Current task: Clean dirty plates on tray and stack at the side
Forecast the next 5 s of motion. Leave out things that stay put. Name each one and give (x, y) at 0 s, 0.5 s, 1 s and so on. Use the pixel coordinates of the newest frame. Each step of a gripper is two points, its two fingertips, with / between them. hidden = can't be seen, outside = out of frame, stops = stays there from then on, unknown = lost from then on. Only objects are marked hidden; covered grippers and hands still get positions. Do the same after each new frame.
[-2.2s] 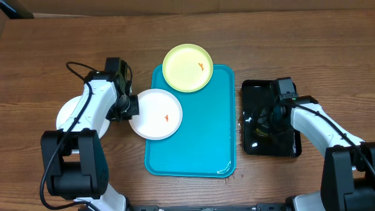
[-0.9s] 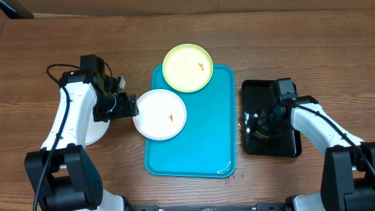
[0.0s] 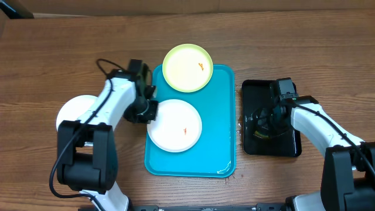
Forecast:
white plate: (174, 125) (178, 128) (179, 127) (181, 124) (182, 124) (185, 124) (186, 124) (183, 125) (186, 123) (197, 114) (204, 108)
green and yellow sponge: (263, 128) (261, 127) (246, 111) (191, 120) (186, 130) (203, 129) (226, 124) (258, 119) (262, 125) stops
robot's left gripper: (149, 122)/(149, 122) (152, 128)/(152, 128) (154, 127)/(154, 127) (156, 124)/(156, 124) (156, 124)/(156, 124) (160, 125)/(160, 125) (157, 125)/(158, 125) (157, 125)/(157, 125) (155, 123)/(155, 123) (183, 89)/(183, 89) (211, 79)/(211, 79)
robot's right gripper: (272, 130)/(272, 130) (270, 130)/(270, 130) (250, 115)/(250, 115) (194, 123)/(194, 123) (197, 134)/(197, 134) (220, 133)/(220, 133) (238, 116)/(238, 116) (268, 118)/(269, 119) (270, 114)/(282, 119) (294, 104)/(308, 114) (294, 105)/(308, 114)

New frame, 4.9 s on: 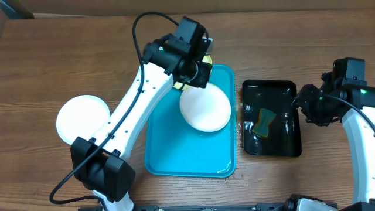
white plate: (205, 107) (200, 115) (200, 115) (206, 117) (227, 92) (257, 82) (269, 78) (267, 77) (270, 74) (275, 72) (271, 80)
robot's left gripper: (203, 78)/(203, 78) (185, 91)/(197, 92) (170, 111)/(184, 113) (177, 121)/(177, 121) (206, 81)/(206, 81) (241, 73)/(241, 73) (256, 60)/(256, 60) (257, 61)/(257, 61) (259, 62)/(259, 62) (262, 70)/(262, 70) (261, 66)/(261, 66)
robot's right gripper: (294, 105)/(308, 114) (294, 106)/(308, 116) (294, 106)/(308, 116) (294, 106)/(309, 116) (294, 106)/(309, 116) (294, 106)/(309, 116) (294, 106)/(309, 116) (309, 107)/(325, 121) (349, 107)/(359, 137) stops

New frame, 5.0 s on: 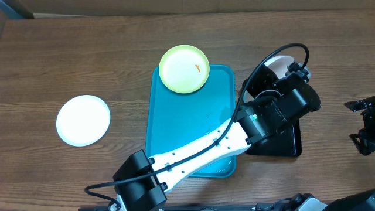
white plate: (271, 80) (221, 72) (70, 101) (81, 116) (83, 120) stops
yellow plate: (184, 69) (184, 69) (184, 69) (184, 69) (184, 69) (184, 69) (184, 69) (184, 87) (185, 110) (185, 114) (185, 114)
robot's left gripper: (261, 66)/(261, 66) (188, 65)/(189, 65) (44, 117)/(44, 117) (50, 135)/(56, 128) (84, 102)/(97, 93) (150, 87)/(166, 84) (159, 83)/(169, 80) (168, 85)/(168, 85) (160, 113)/(160, 113) (151, 118)/(168, 115) (158, 92)/(167, 95)
robot's right gripper: (349, 106)/(358, 137) (349, 106)/(358, 137) (349, 106)/(358, 137) (349, 106)/(358, 136) (357, 99)/(365, 129) (295, 108)/(315, 130) (271, 111)/(297, 125) stops

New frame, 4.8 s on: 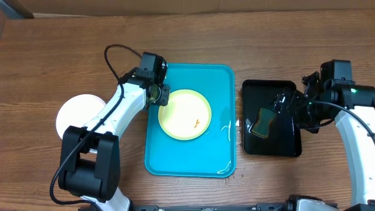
green and yellow sponge: (264, 123) (264, 123) (264, 123) (264, 123) (264, 123) (263, 124) (262, 125) (263, 130) (264, 135) stops
robot's left gripper: (154, 95)/(164, 97) (162, 98)/(168, 100) (163, 114)/(163, 114) (161, 120)/(162, 120) stops
robot's right gripper: (272, 109)/(298, 123) (272, 108)/(298, 123) (272, 107)/(298, 121) (271, 102)/(292, 115) (268, 125)/(277, 130) (271, 128)/(272, 128) (266, 117)/(273, 120) (274, 128)/(275, 128) (273, 131)/(277, 132) (273, 132)/(277, 134) (271, 131)/(281, 134)

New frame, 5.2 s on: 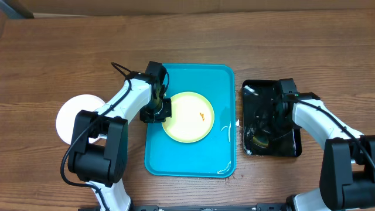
yellow plate: (187, 117) (187, 117) (187, 117) (189, 117) (190, 117) (191, 117) (191, 117) (191, 117) (192, 118) (190, 118) (207, 104)
green and yellow sponge: (262, 136) (267, 129) (266, 133) (238, 128) (211, 122) (195, 119) (202, 119) (222, 115) (243, 108) (260, 127) (260, 124)
robot's left gripper: (163, 121)/(163, 121) (163, 121)/(163, 121) (163, 121)/(163, 121) (164, 120)/(165, 119) (166, 119)/(166, 119) (166, 119)/(167, 119) (166, 119)/(167, 119) (170, 120)/(170, 120) (166, 120)/(166, 120) (165, 117)/(165, 117) (181, 95)/(181, 95)
robot's right gripper: (272, 136)/(273, 136) (271, 121)/(284, 125) (275, 134)/(277, 134) (278, 131)/(278, 131) (233, 117)/(233, 117) (201, 122)/(201, 122) (217, 122)/(217, 122) (229, 124)/(230, 124) (252, 107)/(252, 107) (265, 122)/(277, 126) (341, 92)/(359, 120)

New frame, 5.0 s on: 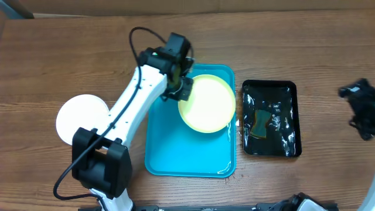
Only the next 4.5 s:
yellow plate: (207, 104) (266, 88) (275, 84) (272, 84) (269, 85) (270, 88) (254, 93) (177, 88) (88, 99) (76, 116)
robot's left gripper: (181, 95)/(181, 95) (246, 71)/(246, 71) (262, 64)/(262, 64) (263, 71)/(263, 71) (265, 73)/(265, 73) (265, 74)/(265, 74) (256, 81)/(256, 81) (143, 77)/(143, 77) (47, 122)/(47, 122) (61, 136)/(66, 130)
robot's right gripper: (341, 92)/(359, 120) (365, 102)/outside stops

